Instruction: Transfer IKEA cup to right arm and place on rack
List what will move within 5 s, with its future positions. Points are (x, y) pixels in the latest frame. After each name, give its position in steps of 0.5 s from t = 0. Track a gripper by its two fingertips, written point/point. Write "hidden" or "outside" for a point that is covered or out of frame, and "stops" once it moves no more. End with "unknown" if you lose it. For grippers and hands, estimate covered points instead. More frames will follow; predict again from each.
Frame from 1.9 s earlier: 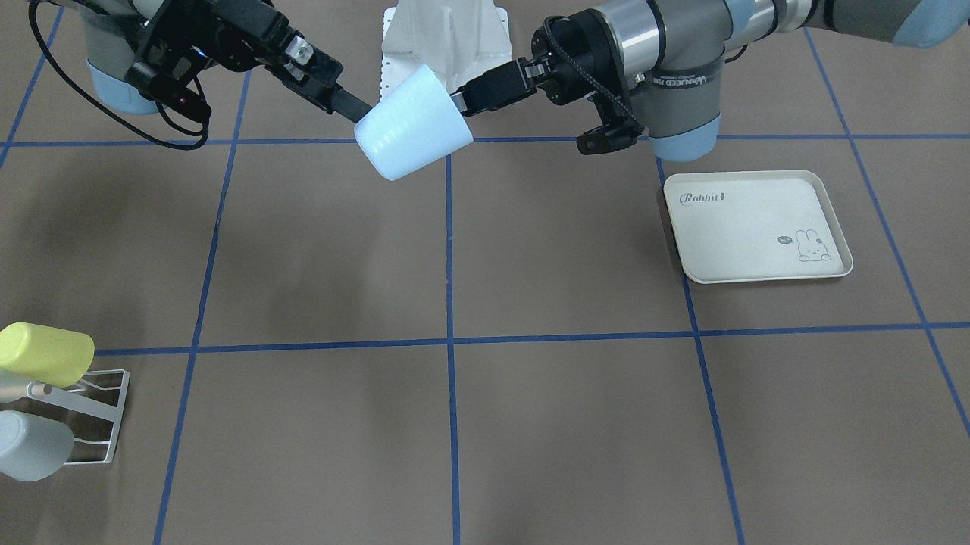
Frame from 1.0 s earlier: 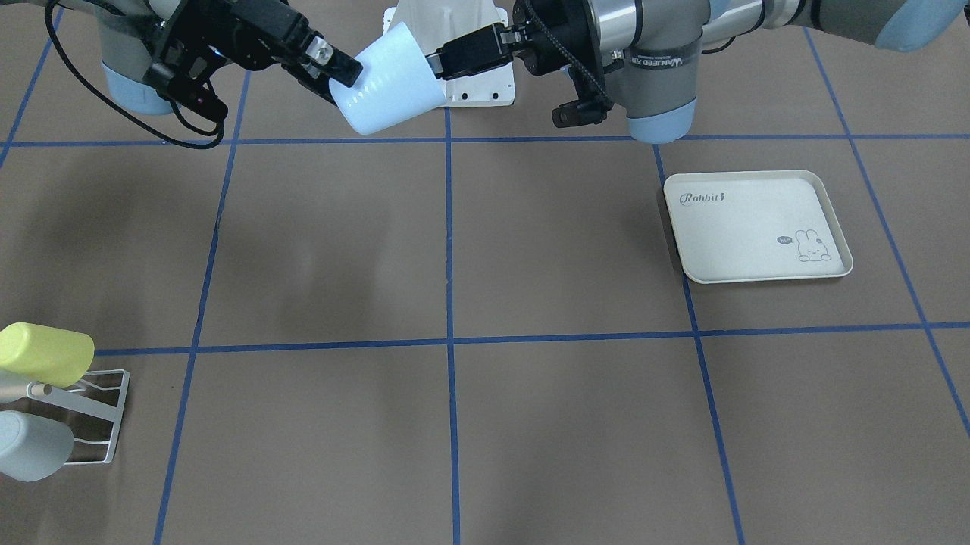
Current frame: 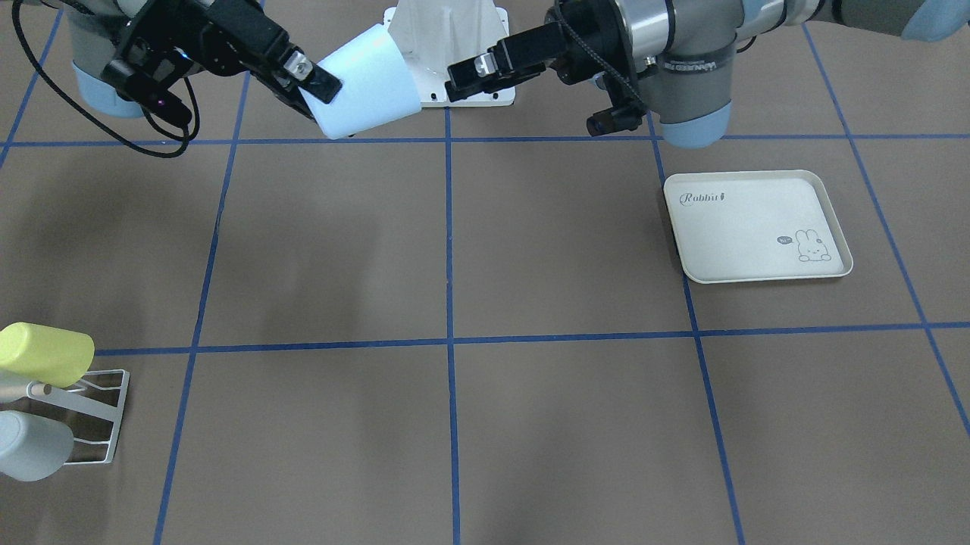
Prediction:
light blue cup: (362, 85) (204, 209) (99, 292) hidden hidden hidden hidden hidden hidden hidden hidden
robot's left gripper: (442, 91)/(445, 77) (585, 180)/(579, 158) (739, 265)/(711, 250) (901, 303)/(846, 296) outside/(939, 269) outside/(957, 233) outside/(954, 210) outside/(954, 208) outside/(953, 207) outside/(958, 203) outside
robot's right gripper: (337, 95)/(357, 126) (203, 190)/(206, 225) (26, 337)/outside outside outside outside outside outside outside outside outside

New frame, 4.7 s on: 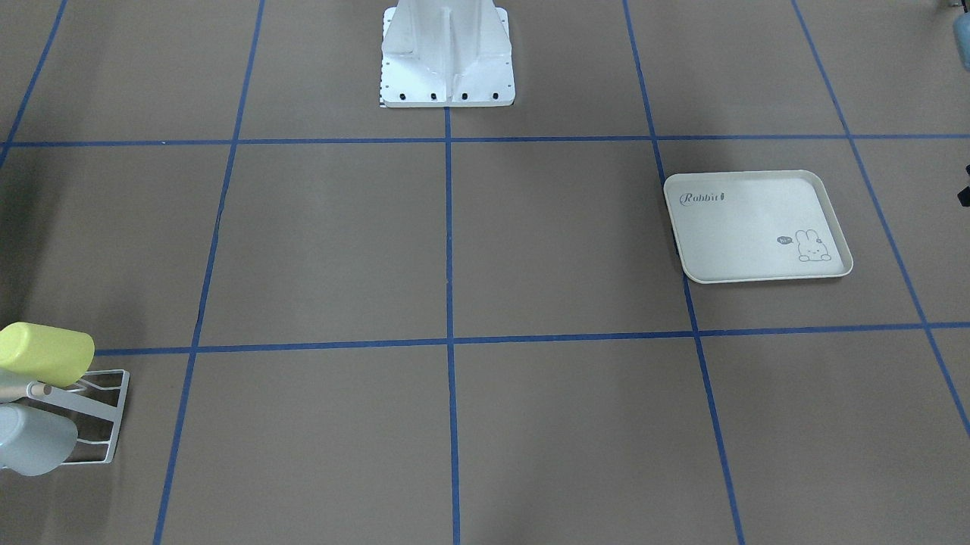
robot's left gripper: outside/(965, 202) outside outside/(968, 196) outside/(962, 192) outside/(960, 191) outside/(956, 181) outside/(956, 172) outside/(962, 170) outside/(968, 167) stops

